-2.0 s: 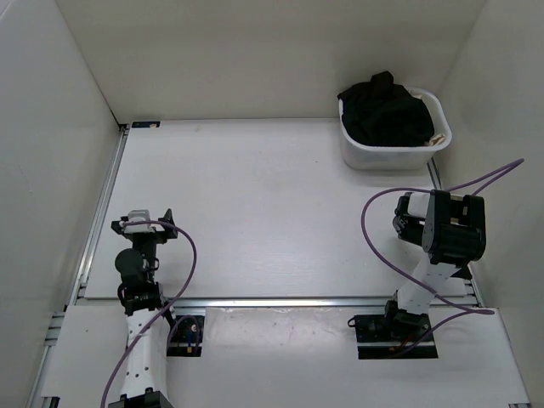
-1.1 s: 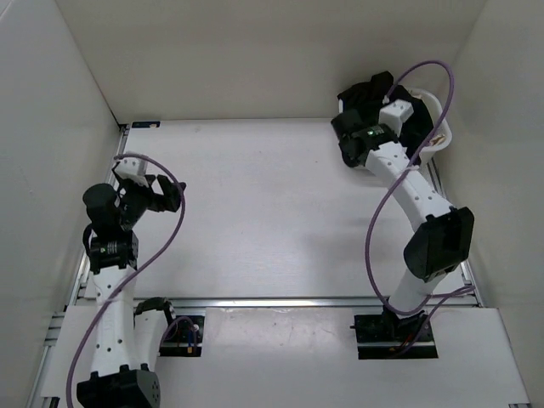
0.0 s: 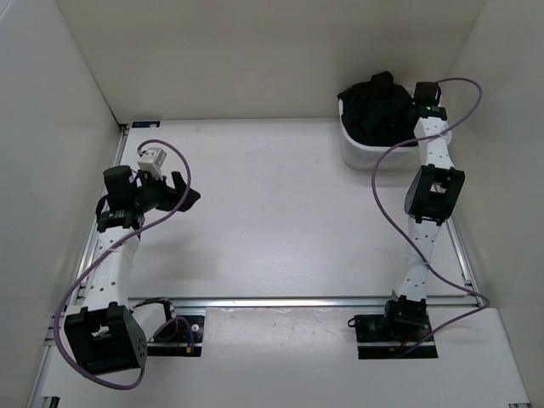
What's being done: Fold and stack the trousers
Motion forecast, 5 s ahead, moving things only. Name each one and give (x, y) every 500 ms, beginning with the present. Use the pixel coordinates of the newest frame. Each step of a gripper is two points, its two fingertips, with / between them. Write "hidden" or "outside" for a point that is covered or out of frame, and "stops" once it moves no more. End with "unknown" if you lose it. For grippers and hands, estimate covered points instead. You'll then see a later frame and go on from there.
black trousers: (385, 115) (357, 84) (295, 142) (293, 182) (288, 187) (242, 188) (204, 213) (206, 217) (209, 216) (260, 193) (280, 197)
robot's left gripper: (177, 191)/(200, 194) (170, 182)/(195, 186) (152, 155)/(183, 160) (199, 186)/(223, 193) (227, 212)/(248, 218) (156, 177)/(182, 173) (140, 170)/(168, 165) (168, 259)/(195, 255) (177, 268)/(179, 267) (145, 202)/(147, 202) (153, 226)/(155, 225)
robot's right gripper: (393, 128)/(393, 129) (358, 40)/(362, 40) (286, 40)/(289, 40) (307, 166)/(334, 170) (306, 223)/(322, 221) (215, 187)/(215, 187) (210, 190)/(229, 176) (228, 179)/(250, 178) (237, 198)/(237, 198) (338, 176)/(340, 177) (346, 193)/(370, 202)

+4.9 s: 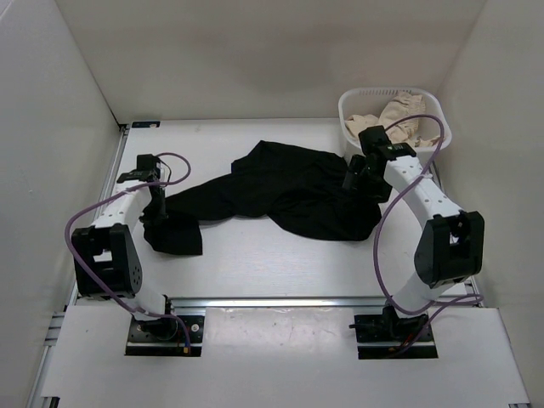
black trousers: (280, 197) (280, 197) (277, 199) (280, 208) (276, 215) (276, 216) (282, 220) (283, 216) (278, 234) (276, 240) (275, 241)
robot's left gripper: (153, 226)/(156, 226) (147, 225)/(149, 224) (112, 174)/(115, 174) (126, 187)/(128, 187) (115, 230)/(136, 223) (121, 256)/(146, 245) (147, 252)/(149, 251) (96, 214)/(98, 213) (104, 245)/(114, 242) (84, 264)/(108, 252) (110, 270)/(113, 268)
robot's right gripper: (347, 193)/(372, 202) (339, 212)/(362, 222) (375, 221)/(375, 221) (395, 229)/(395, 229) (387, 247)/(409, 263) (351, 202)/(374, 214) (355, 238)/(355, 239) (377, 179)/(377, 179) (388, 244)/(407, 259) (391, 249)/(413, 272) (384, 268)/(390, 273)

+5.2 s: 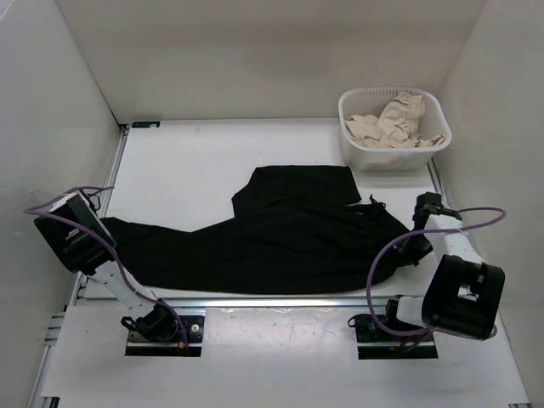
black trousers: (274, 241) (276, 251) (276, 251) (274, 250) (260, 251) (248, 250) (248, 249) (248, 249) (250, 243) (255, 229) (261, 225)
robot's left gripper: (107, 270)/(109, 269) (83, 261)/(112, 248) (207, 153)/(233, 157) (266, 182)/(275, 185) (180, 179)/(182, 178) (158, 198)/(178, 198) (93, 211)/(119, 200) (117, 219)/(124, 216) (105, 193)/(107, 192) (92, 218)/(94, 217) (102, 174)/(104, 173)
robot's right gripper: (397, 265)/(397, 265) (407, 263)/(424, 289) (393, 209)/(415, 229) (390, 223)/(398, 230) (392, 229)/(392, 229) (393, 218)/(393, 218) (391, 199)/(410, 209) (381, 207)/(399, 218) (398, 199)/(398, 199) (410, 207)/(410, 207) (410, 177)/(411, 178)

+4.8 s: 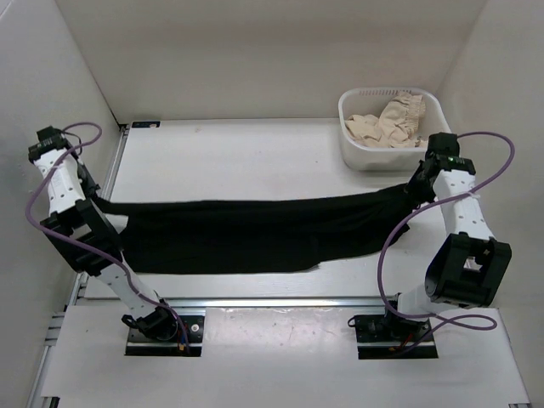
black trousers: (255, 233) (268, 215) (268, 214) (268, 215) (273, 223) (276, 228) (276, 213) (277, 200) (283, 236) (283, 236) (281, 214)
robot's left gripper: (92, 208)/(94, 207) (105, 183)/(131, 175) (84, 235)/(112, 220) (124, 270)/(132, 265) (115, 273)/(118, 271) (104, 270)/(124, 254) (126, 257)/(128, 256) (104, 233)/(106, 232) (120, 262)/(121, 260) (119, 261)/(120, 260) (106, 241)/(108, 239)
robot's right gripper: (410, 200)/(411, 200) (398, 167)/(420, 179) (395, 210)/(410, 219) (384, 221)/(386, 222) (399, 219)/(399, 219) (398, 258)/(398, 258) (397, 243)/(397, 243) (416, 221)/(416, 221) (405, 257)/(418, 274) (398, 260)/(406, 273) (410, 185)/(410, 185)

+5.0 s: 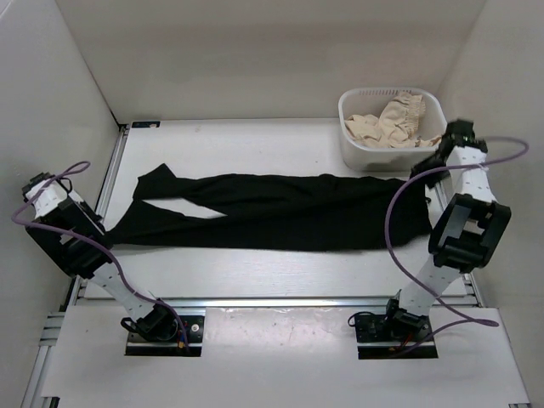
black trousers: (280, 213) (272, 220) (272, 237) (272, 238) (272, 239) (270, 239) (260, 234) (251, 233) stops
robot's left gripper: (106, 241)/(108, 239) (112, 260)/(113, 258) (108, 274)/(110, 273) (88, 246)/(111, 230) (131, 199)/(152, 188) (151, 196)/(152, 196) (126, 176)/(128, 176) (121, 195)/(126, 192) (114, 209)/(135, 199) (117, 217)/(131, 208) (120, 209)/(122, 208)
robot's right gripper: (410, 185)/(410, 185) (406, 257)/(406, 257) (419, 282)/(419, 285) (437, 225)/(448, 250) (413, 190)/(424, 211) (403, 206)/(406, 210) (420, 195)/(420, 195) (421, 196)/(421, 196) (417, 194)/(417, 194) (410, 194)/(410, 194) (414, 192)/(414, 192)

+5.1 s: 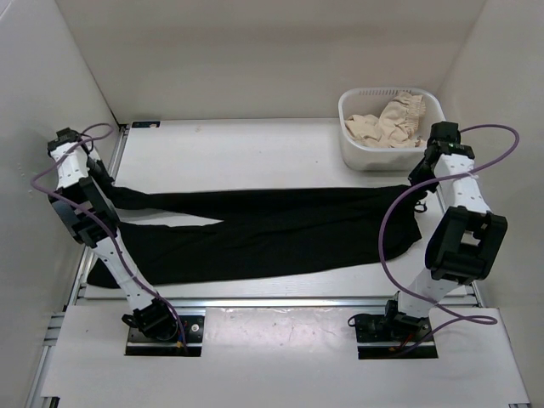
black trousers: (251, 233) (250, 241) (247, 252) (248, 251) (248, 251) (248, 253) (248, 253) (248, 253) (258, 245) (265, 241) (265, 241)
robot's left gripper: (113, 199)/(114, 198) (84, 229)/(86, 228) (96, 284)/(98, 282) (82, 233)/(85, 232) (87, 240)/(89, 239) (87, 274)/(95, 269) (85, 262)/(105, 252) (115, 260)/(122, 258) (142, 237)/(148, 236) (129, 232)/(144, 229) (125, 271)/(140, 266)
robot's right gripper: (416, 189)/(416, 189) (422, 204)/(422, 204) (410, 252)/(410, 252) (420, 233)/(420, 233) (420, 245)/(420, 245) (410, 255)/(425, 270) (402, 220)/(423, 232) (380, 241)/(380, 241) (397, 216)/(398, 217) (404, 203)/(427, 222) (396, 219)/(407, 233)

